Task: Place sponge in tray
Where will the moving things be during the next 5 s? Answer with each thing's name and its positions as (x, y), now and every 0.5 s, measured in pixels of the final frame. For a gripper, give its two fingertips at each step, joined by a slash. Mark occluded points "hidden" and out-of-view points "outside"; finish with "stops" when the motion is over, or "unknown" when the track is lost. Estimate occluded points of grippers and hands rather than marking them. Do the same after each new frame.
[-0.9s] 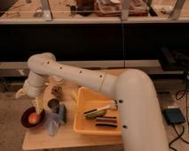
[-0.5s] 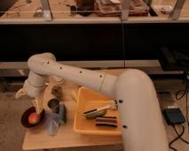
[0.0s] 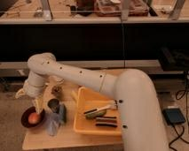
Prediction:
robot's right gripper: (36, 112)/(17, 98) (36, 112)/(17, 98) (36, 112)/(17, 98) (39, 109)/(18, 97) (49, 107)/(27, 101) (50, 108)/(27, 102) (55, 112)/(31, 109) (57, 112)/(32, 110) (63, 108)/(39, 113) (63, 107)/(40, 113) (66, 108)/(45, 115)

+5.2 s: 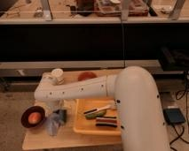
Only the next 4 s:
blue-gray sponge: (63, 114) (63, 114) (62, 114) (62, 115) (62, 111) (65, 100) (85, 96) (104, 101) (112, 105)
robot's right gripper: (68, 109)/(47, 115) (68, 111)/(53, 115) (68, 111)/(54, 114) (63, 112)/(58, 114) (62, 110)/(56, 112) (67, 96)/(60, 98) (87, 91)/(81, 92) (114, 98)/(96, 96) (121, 103)/(100, 99)

